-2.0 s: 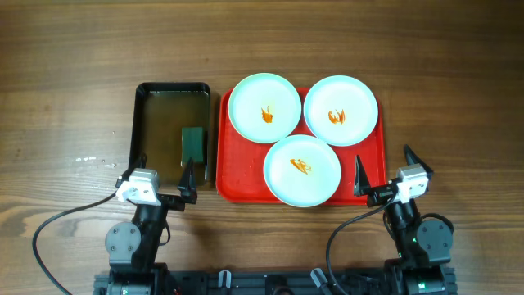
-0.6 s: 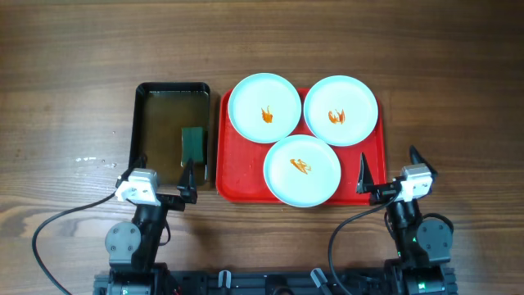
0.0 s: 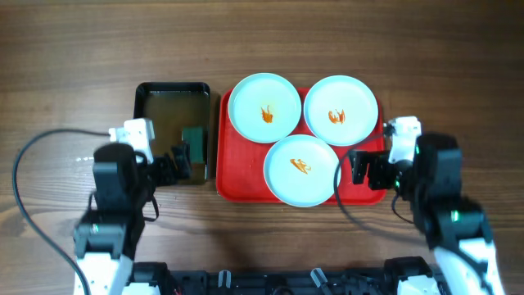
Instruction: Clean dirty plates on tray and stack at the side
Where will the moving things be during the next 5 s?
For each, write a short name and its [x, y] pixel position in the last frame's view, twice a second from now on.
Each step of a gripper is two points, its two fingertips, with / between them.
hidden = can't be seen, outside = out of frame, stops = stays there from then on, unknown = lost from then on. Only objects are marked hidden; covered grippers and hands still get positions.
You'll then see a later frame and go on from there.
green and yellow sponge: [193, 146] [193, 146] [193, 146] [193, 147] [193, 148] [193, 148] [193, 148] [191, 138] [193, 131] [200, 137] [201, 117]
robot's left gripper: [145, 148]/[187, 144] [152, 132]/[192, 125] [178, 141]/[204, 136] [185, 148]/[206, 146] [197, 149]/[198, 149] [197, 149]/[198, 149] [197, 149]/[197, 149] [190, 140]/[191, 140] [188, 124]/[188, 124] [211, 146]/[211, 146] [198, 117]/[198, 117]
robot's right gripper: [350, 152]/[390, 148] [338, 148]/[370, 150] [337, 151]/[367, 154] [337, 151]/[367, 154] [337, 151]/[367, 154] [337, 166]/[353, 169] [333, 173]/[335, 173] stops

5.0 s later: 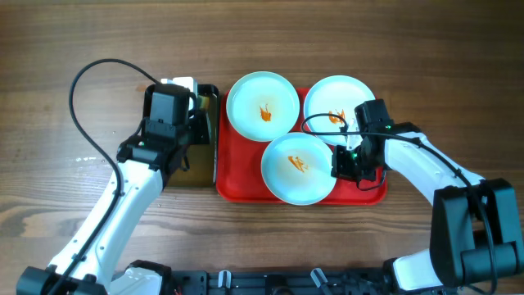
pale blue plate: [299, 169] [299, 169] [299, 169] [297, 167] [298, 167] [298, 167] [298, 167] [298, 167] [298, 167] [306, 159] [312, 139]
green and yellow sponge: [201, 117] [295, 142] [311, 160] [304, 161] [241, 148] [192, 141] [196, 147] stops
robot's left gripper: [198, 117]/[198, 117] [295, 142]/[296, 142] [314, 162]/[314, 162] [304, 162]/[304, 162] [261, 139]/[261, 139] [192, 146]/[193, 146] [187, 144]/[210, 145] [189, 155]/[206, 156] [188, 152]/[208, 152] stops
robot's right gripper: [333, 174]/[334, 174] [333, 174]/[333, 174] [333, 174]/[333, 174] [332, 173]/[332, 173] [332, 174]/[333, 174] [332, 174]/[333, 174] [332, 174]/[333, 174] [332, 174]/[333, 175] [331, 174]/[334, 175] [333, 177]/[333, 177] [355, 132]/[355, 132]

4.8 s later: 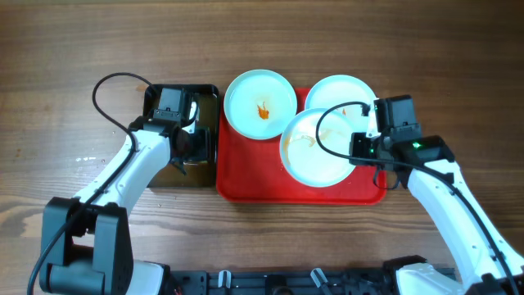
pale blue plate: [318, 147] [302, 127] [292, 109] [358, 119] [423, 129] stops
pale green plate: [260, 104] [260, 104] [260, 104] [260, 104] [260, 104] [260, 104] [262, 107] [271, 136] [277, 159] stops
green and yellow sponge: [196, 147] [196, 147] [196, 147] [196, 147] [196, 147] [196, 147] [196, 147] [196, 147] [197, 145] [198, 140] [242, 136]
robot's left gripper: [186, 151]/[209, 150] [186, 150]/[209, 150] [186, 149]/[209, 149] [186, 149]/[209, 148] [187, 149]/[209, 148] [186, 149]/[210, 148] [186, 149]/[210, 148] [186, 149]/[210, 148] [186, 143]/[210, 142] [198, 146]/[198, 146] [229, 128]/[229, 128]
robot's right gripper: [357, 148]/[357, 148] [323, 106]/[324, 105] [321, 96]/[321, 95] [426, 112]/[426, 112] [448, 146]/[454, 155] [323, 114]/[339, 115] [285, 128]/[293, 130] [307, 157]/[307, 157] [313, 163]/[313, 163] stops

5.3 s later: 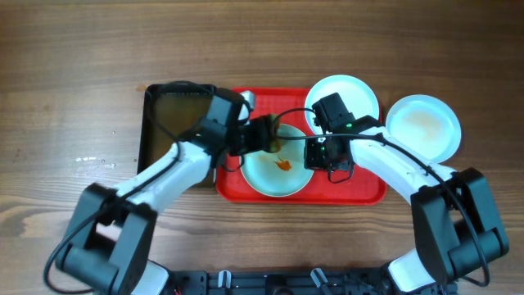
pale green plate: [277, 160] [277, 161] [277, 162] [276, 162] [276, 162] [276, 162] [276, 162] [276, 162] [276, 161] [275, 158] [290, 137]
green and yellow sponge: [272, 134] [294, 159] [265, 155] [223, 134] [197, 147] stops
robot's left gripper: [270, 135]/[270, 135] [297, 165]/[297, 165] [270, 158]/[270, 158] [216, 134]/[216, 133] [192, 148]/[200, 148] [191, 144]/[204, 145] [188, 157]/[202, 157] [186, 135]/[209, 136] [185, 137]/[206, 138] [178, 154]/[206, 151] [178, 150]/[207, 147]
robot's right gripper: [313, 163]/[313, 163] [313, 163]/[313, 163] [313, 164]/[313, 164] [310, 163]/[316, 163] [310, 163]/[316, 163] [310, 164]/[316, 164] [310, 164]/[316, 165] [310, 164]/[316, 165] [310, 163]/[316, 164] [310, 159]/[310, 159] [331, 123]/[331, 123]

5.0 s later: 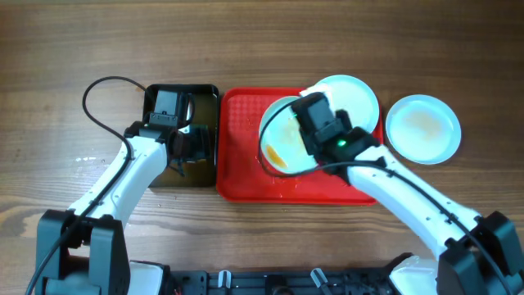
pale green plate: [292, 135] [277, 105] [297, 98] [389, 102] [412, 109] [418, 118] [424, 127] stops
pale blue plate: [341, 110] [341, 110] [341, 110] [341, 110] [337, 115] [331, 121] [326, 128] [285, 150] stops
green and yellow sponge: [197, 143] [197, 143] [197, 143] [197, 143] [197, 143] [197, 143] [197, 143] [197, 143] [200, 137] [203, 130] [244, 122]
robot's left gripper: [178, 150]/[207, 147] [178, 150]/[207, 147] [178, 150]/[207, 147] [178, 150]/[207, 147] [178, 150]/[207, 147] [178, 150]/[207, 147] [178, 150]/[207, 147] [179, 142]/[209, 139] [197, 146]/[197, 146] [201, 131]/[201, 131] [247, 125]/[247, 125]
robot's right gripper: [327, 121]/[327, 120] [300, 94]/[300, 94] [321, 95]/[321, 94] [417, 116]/[418, 116] [452, 133]/[459, 144] [362, 126]/[376, 136] [355, 144]/[356, 144] [319, 155]/[320, 155] stops

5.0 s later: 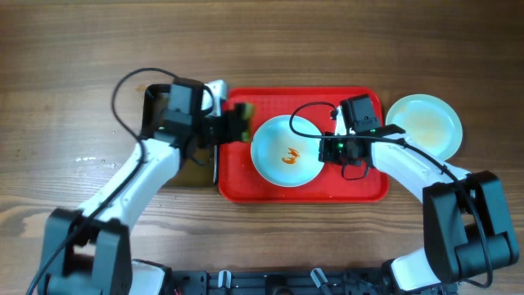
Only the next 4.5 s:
pale blue plate: [287, 151] [287, 151] [287, 151] [287, 151] [287, 151] [287, 151] [288, 150] [291, 148] [294, 146] [309, 133]
green and yellow sponge: [244, 122] [235, 124] [227, 126] [218, 128] [196, 144] [196, 144] [195, 148] stops
robot's left gripper: [247, 125]/[247, 125] [309, 159]/[309, 159] [275, 147]/[275, 147] [216, 130]/[216, 130] [188, 147]/[206, 147] [197, 137]/[198, 137] [192, 151]/[203, 151] [192, 156]/[207, 156] [193, 152]/[208, 151] [181, 140]/[215, 139]
robot's right gripper: [323, 153]/[323, 153] [323, 153]/[323, 153] [323, 153]/[323, 153] [323, 153]/[323, 153] [323, 153]/[324, 153] [323, 153]/[324, 153] [324, 153]/[324, 153] [324, 153]/[324, 153] [324, 153]/[324, 153] [348, 130]/[348, 130]

